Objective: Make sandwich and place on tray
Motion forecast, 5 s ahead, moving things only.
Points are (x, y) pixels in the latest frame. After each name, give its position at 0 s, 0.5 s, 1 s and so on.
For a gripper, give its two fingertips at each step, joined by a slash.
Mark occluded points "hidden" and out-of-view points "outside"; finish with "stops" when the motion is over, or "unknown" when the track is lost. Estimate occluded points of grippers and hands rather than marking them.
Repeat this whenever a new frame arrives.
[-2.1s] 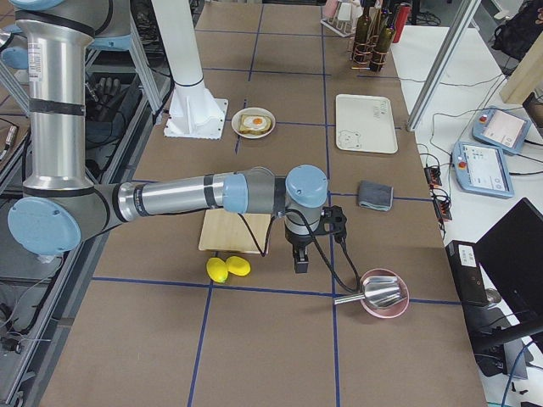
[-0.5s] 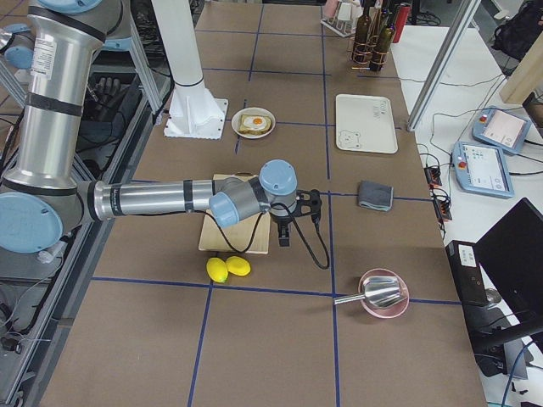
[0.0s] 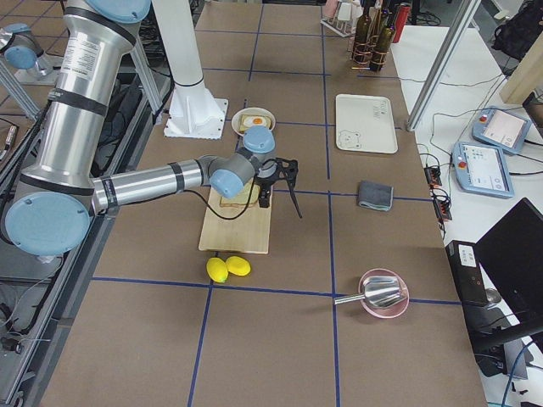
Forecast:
plain bread slice: (238, 195) (238, 195) (238, 195) (238, 195) (239, 194) (240, 191) (241, 187) (244, 174) (248, 156) (250, 140) (252, 123)
robot's right gripper: (269, 183)/(266, 205) (249, 183)/(246, 203) (242, 192)/(239, 212) (242, 193)/(239, 212) (243, 193)/(241, 210) (243, 197)/(242, 205) (243, 197)/(243, 198) (246, 182)/(245, 184) (256, 154)/(255, 155) (265, 125)/(265, 126) (257, 113)/(257, 114)

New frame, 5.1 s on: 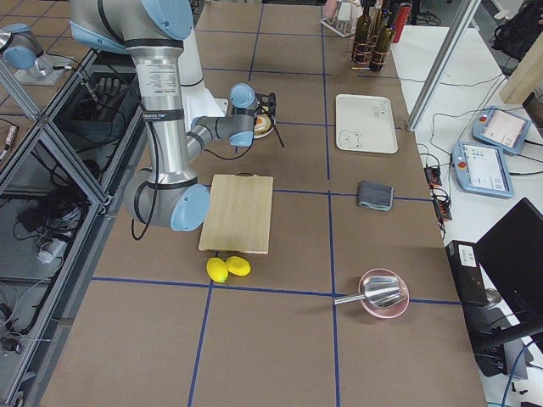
robot's left gripper: outside outside outside outside (320, 5)/(317, 11) (305, 40)/(306, 40) (295, 66)/(296, 66) (285, 82)/(286, 85) (268, 94)/(268, 98) (257, 102)/(256, 104) (254, 105)/(253, 107)
robot's right gripper: (256, 113)/(256, 114) (252, 117)/(252, 118) (254, 117)/(254, 119) (259, 110)/(258, 127) (278, 122)/(275, 143) (286, 150)/(283, 171) (291, 174)/(290, 194) stops

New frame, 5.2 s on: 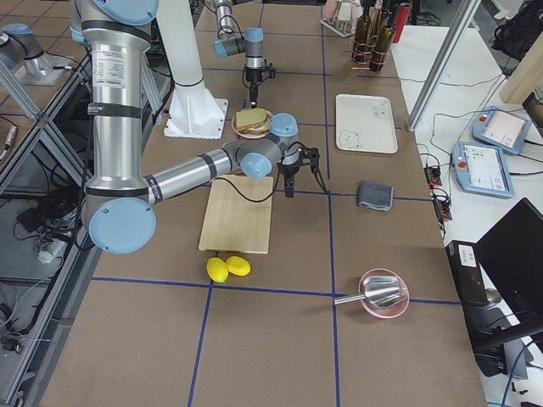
plain bread slice: (251, 119) (251, 119) (251, 119) (251, 119) (256, 117) (262, 112) (269, 108) (286, 106) (305, 104) (315, 104) (329, 104)
white round plate: (253, 123) (253, 123) (253, 123) (253, 124) (258, 121) (265, 117) (272, 113) (290, 110) (308, 108) (317, 108) (331, 109)
toast with fried egg: (254, 124) (254, 124) (254, 124) (254, 125) (259, 122) (266, 118) (273, 114) (291, 111) (310, 109) (319, 109) (333, 109)
robot's left gripper: (254, 106)/(253, 108) (254, 108)/(253, 110) (253, 108)/(253, 110) (253, 110)/(253, 112) (253, 110)/(253, 111) (254, 109)/(254, 109) (267, 102)/(267, 103) (289, 95)/(289, 95) (301, 96)/(302, 96) (303, 96)/(303, 97) (312, 101)/(313, 101)

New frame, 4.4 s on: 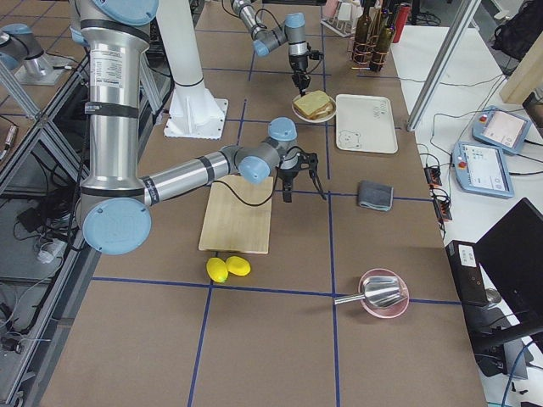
plain bread slice: (311, 103) (326, 104) (341, 105) (355, 105) (362, 105) (367, 106) (367, 109) stops
white round plate: (314, 108) (328, 108) (342, 109) (357, 109) (364, 109) (368, 110) (368, 112) stops
toast with fried egg: (316, 109) (330, 109) (343, 109) (358, 109) (365, 109) (369, 110) (369, 112) stops
robot's left gripper: (302, 96)/(303, 96) (309, 100)/(309, 100) (325, 101)/(325, 101) (339, 101)/(340, 101) (345, 102)/(346, 102) (349, 103)/(349, 103) (349, 104)/(350, 104) (346, 104)/(352, 104) (340, 97)/(350, 97) (328, 77)/(338, 78) (327, 48)/(331, 53)
robot's right gripper: (290, 181)/(289, 201) (290, 182)/(289, 201) (290, 182)/(289, 201) (290, 181)/(289, 201) (293, 182)/(292, 202) (293, 183)/(292, 204) (293, 183)/(292, 204) (293, 183)/(292, 204) (294, 183)/(293, 204) (295, 189)/(293, 210) (285, 215)/(286, 239)

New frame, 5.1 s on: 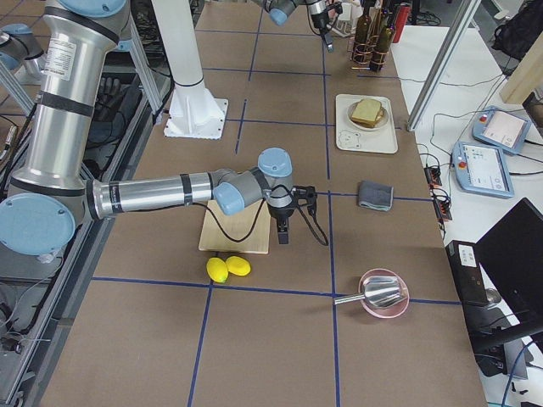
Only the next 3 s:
robot's left gripper: (327, 45)/(331, 50) (337, 16)/(336, 25) outside/(331, 7) outside outside stops
robot's right gripper: (284, 219)/(285, 243) (283, 235)/(287, 261) (291, 237)/(297, 265) (287, 248)/(291, 277) (281, 253)/(283, 283) stops

